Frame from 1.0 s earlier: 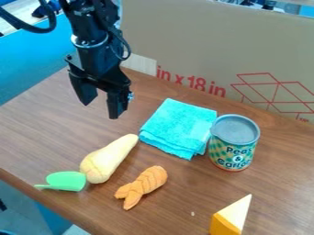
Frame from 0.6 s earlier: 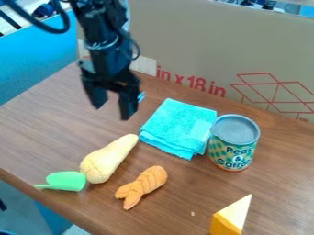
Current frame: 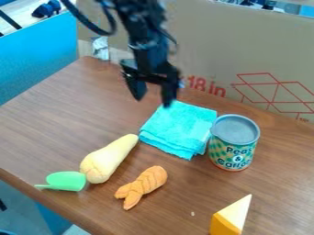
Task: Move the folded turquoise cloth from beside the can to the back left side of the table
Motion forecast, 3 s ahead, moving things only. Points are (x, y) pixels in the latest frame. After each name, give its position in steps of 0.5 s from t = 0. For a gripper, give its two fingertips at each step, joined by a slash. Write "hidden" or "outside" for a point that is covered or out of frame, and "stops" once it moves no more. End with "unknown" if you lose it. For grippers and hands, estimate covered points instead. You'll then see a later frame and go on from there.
folded turquoise cloth: (179, 128) (179, 128) (179, 127) (171, 113) (122, 92) (94, 89) (79, 92)
black robot gripper: (139, 99)/(167, 106) (155, 117)/(182, 127) (163, 123)/(189, 133) (156, 112)/(182, 121) (107, 94)/(130, 100) (77, 92)/(101, 97) (58, 87)/(85, 92)

